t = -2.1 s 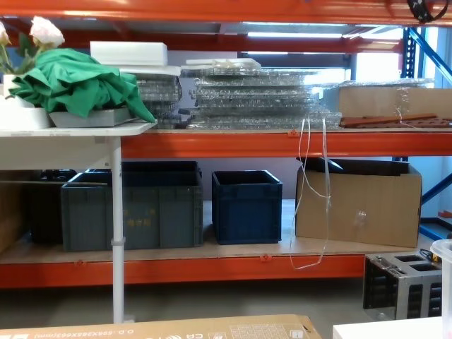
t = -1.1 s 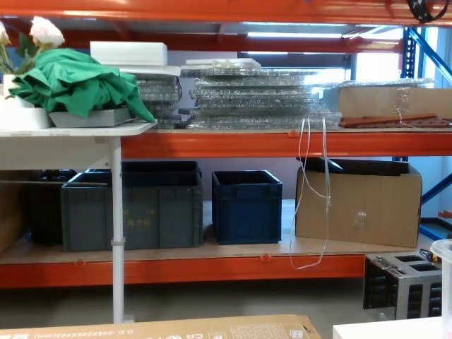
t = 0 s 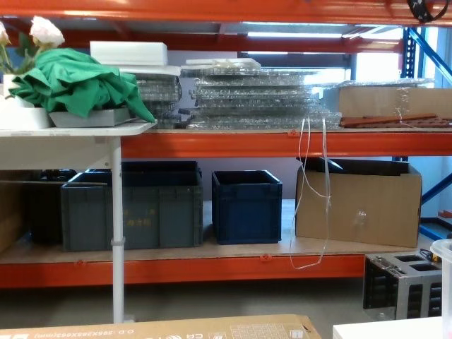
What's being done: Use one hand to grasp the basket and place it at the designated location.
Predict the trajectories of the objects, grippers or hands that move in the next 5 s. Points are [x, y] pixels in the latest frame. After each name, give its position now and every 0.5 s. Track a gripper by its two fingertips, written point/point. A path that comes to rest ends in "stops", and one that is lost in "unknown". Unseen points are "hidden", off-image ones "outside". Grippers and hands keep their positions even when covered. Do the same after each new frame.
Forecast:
clear plastic basket with red handle: [446, 286] [446, 286] [446, 286] [446, 286] [447, 284] [444, 282] [432, 261] [410, 260] [389, 259] [367, 256] [344, 257]
black two-finger gripper: outside outside outside outside outside outside outside outside [429, 213]/[432, 207] [399, 209]/[401, 203] [360, 210]/[362, 204]

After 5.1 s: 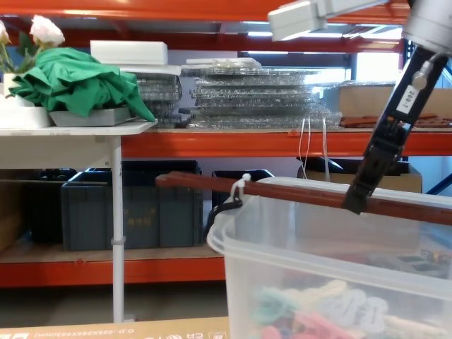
clear plastic basket with red handle: [339, 258] [317, 263] [294, 267] [265, 278] [257, 291] [258, 303] [261, 315] [268, 320] [272, 323] [276, 326] [277, 328]
black two-finger gripper: [352, 210]/[354, 204] [328, 219]/[327, 211] [304, 228]/[301, 218] [277, 248]/[270, 237] [268, 283]/[260, 269] [267, 312]/[258, 301] [267, 338]/[258, 332] [269, 338]/[259, 338] [273, 338]/[262, 338] [277, 338]/[266, 338] [278, 338]/[267, 338]

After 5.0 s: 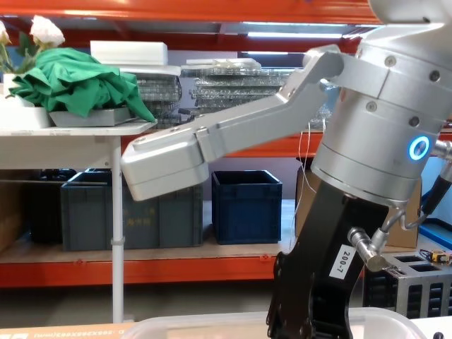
clear plastic basket with red handle: [277, 328] [275, 331] [268, 333] stops
black two-finger gripper: [278, 338]/[267, 338] [277, 338]/[264, 338] [293, 338]/[263, 332] [290, 338]/[266, 308] [284, 332]/[273, 275] [285, 293]/[275, 238] [278, 279]/[271, 225] [271, 316]/[261, 254] [278, 338]/[259, 294] [294, 338]/[262, 325] [295, 338]/[264, 338]

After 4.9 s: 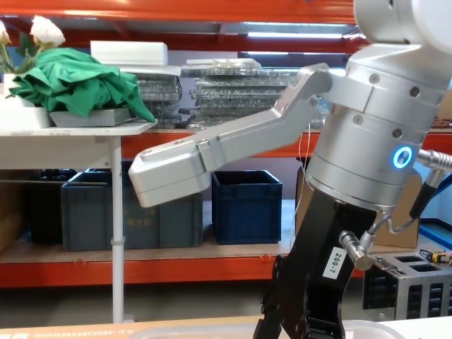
clear plastic basket with red handle: [268, 333] [268, 333] [268, 333] [268, 333] [270, 317] [272, 296] [287, 283] [319, 255] [349, 242] [374, 236] [395, 233]
black two-finger gripper: [296, 338]/[263, 338] [291, 338]/[266, 338] [277, 338]/[267, 338] [276, 338]/[266, 338] [277, 315]/[271, 310] [280, 286]/[276, 274] [289, 254]/[288, 243] [323, 194]/[325, 186] [359, 171]/[366, 168] [401, 167]/[409, 164] [444, 168]/[451, 165]

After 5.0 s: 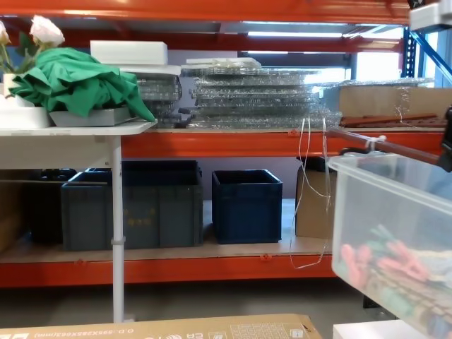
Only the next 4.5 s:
clear plastic basket with red handle: [395, 233] [417, 242] [432, 254] [435, 265] [438, 276] [437, 284] stops

